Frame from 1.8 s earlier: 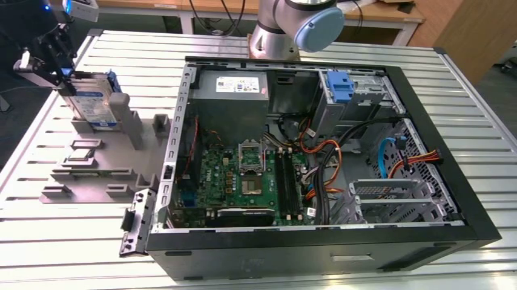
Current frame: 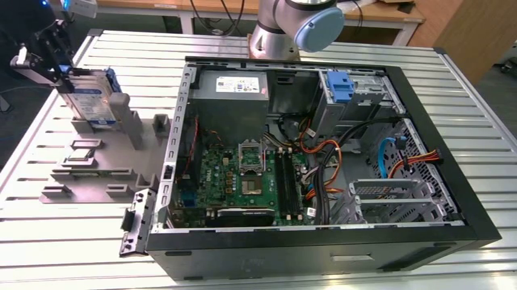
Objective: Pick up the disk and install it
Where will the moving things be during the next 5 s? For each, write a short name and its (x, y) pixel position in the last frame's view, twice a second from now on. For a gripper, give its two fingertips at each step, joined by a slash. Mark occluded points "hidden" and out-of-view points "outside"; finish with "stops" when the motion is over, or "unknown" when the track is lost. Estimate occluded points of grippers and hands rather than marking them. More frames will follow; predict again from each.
hard disk in blue caddy: (96, 98) (96, 97) (95, 97) (95, 95) (94, 94) (93, 93) (92, 92) (92, 90) (91, 88) (90, 86) (89, 84)
gripper: (74, 83)/(68, 93) (73, 82)/(67, 92) (73, 81)/(67, 91) (72, 80)/(66, 90) (71, 79)/(65, 88) (70, 77)/(64, 87) (69, 76)/(63, 85) (68, 74)/(62, 83) (67, 72)/(60, 81) (66, 70)/(59, 79) (64, 68)/(58, 77)

